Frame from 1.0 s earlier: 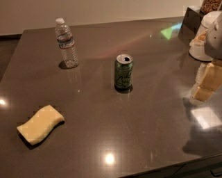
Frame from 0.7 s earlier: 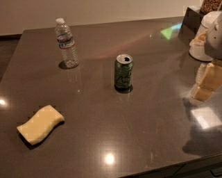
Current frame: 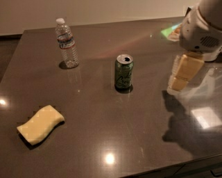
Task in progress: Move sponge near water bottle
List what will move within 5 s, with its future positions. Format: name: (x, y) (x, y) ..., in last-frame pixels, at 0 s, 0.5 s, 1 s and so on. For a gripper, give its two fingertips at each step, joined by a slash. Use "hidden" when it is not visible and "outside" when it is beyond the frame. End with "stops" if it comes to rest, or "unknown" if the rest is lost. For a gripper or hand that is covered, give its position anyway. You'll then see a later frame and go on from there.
yellow sponge: (41, 124) (41, 124) (41, 124) (41, 124) (41, 124) (41, 124) (41, 124) (41, 125) (41, 125) (44, 119) (57, 100)
robot gripper: (172, 93)/(174, 72) (150, 85)/(151, 66) (128, 78)/(127, 59) (106, 88)/(104, 68) (91, 105)/(85, 84) (82, 119)/(72, 98) (76, 128)/(64, 105) (70, 132)/(58, 112) (62, 127)/(56, 116) (63, 117)/(60, 113) (73, 100)/(71, 96)

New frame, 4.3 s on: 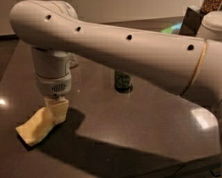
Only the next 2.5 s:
yellow sponge: (40, 126) (53, 107) (65, 88) (75, 73) (79, 70) (76, 70)
robot gripper: (60, 123)/(57, 118) (70, 106)/(68, 102) (80, 89)/(78, 85) (89, 76)/(87, 73) (92, 73)/(91, 69) (88, 72)/(87, 69)

